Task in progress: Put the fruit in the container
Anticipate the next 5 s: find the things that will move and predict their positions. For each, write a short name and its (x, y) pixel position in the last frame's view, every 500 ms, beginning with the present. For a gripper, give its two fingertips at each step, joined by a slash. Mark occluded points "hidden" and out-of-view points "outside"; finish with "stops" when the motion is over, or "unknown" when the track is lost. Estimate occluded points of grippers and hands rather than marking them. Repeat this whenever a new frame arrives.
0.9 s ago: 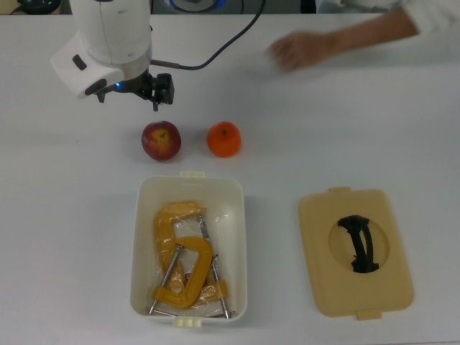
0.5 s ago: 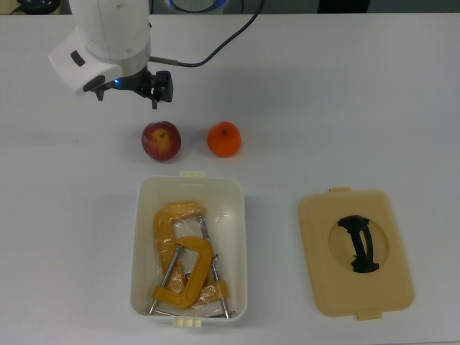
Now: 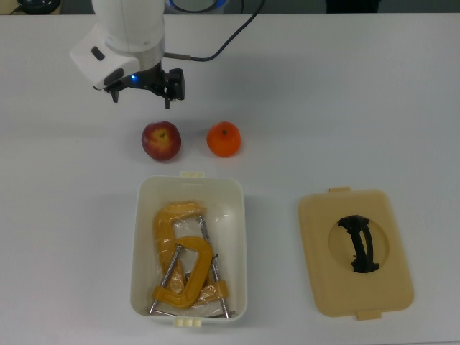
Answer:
red apple: (161, 141) (161, 141) (162, 142) (161, 139) (158, 139) (157, 178) (172, 209) (169, 220) (178, 218) stops
gripper: (119, 99)/(166, 105) (145, 121)/(188, 123) (141, 131)/(182, 132) (143, 140)/(180, 140) (137, 121)/(181, 123) (136, 172)/(183, 177) (152, 202)/(196, 208) (151, 157)/(199, 165) (192, 115)/(234, 116) (204, 122)/(242, 120) (208, 138)/(246, 135)

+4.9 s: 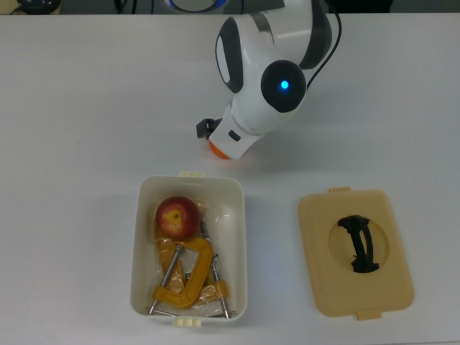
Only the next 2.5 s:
orange: (226, 142) (226, 143) (208, 138) (198, 181) (215, 215) (221, 222)
gripper: (209, 135)/(247, 132) (209, 140)/(240, 137) (190, 134)/(226, 134) (175, 176)/(216, 178) (166, 194)/(215, 197) (140, 148)/(189, 155)

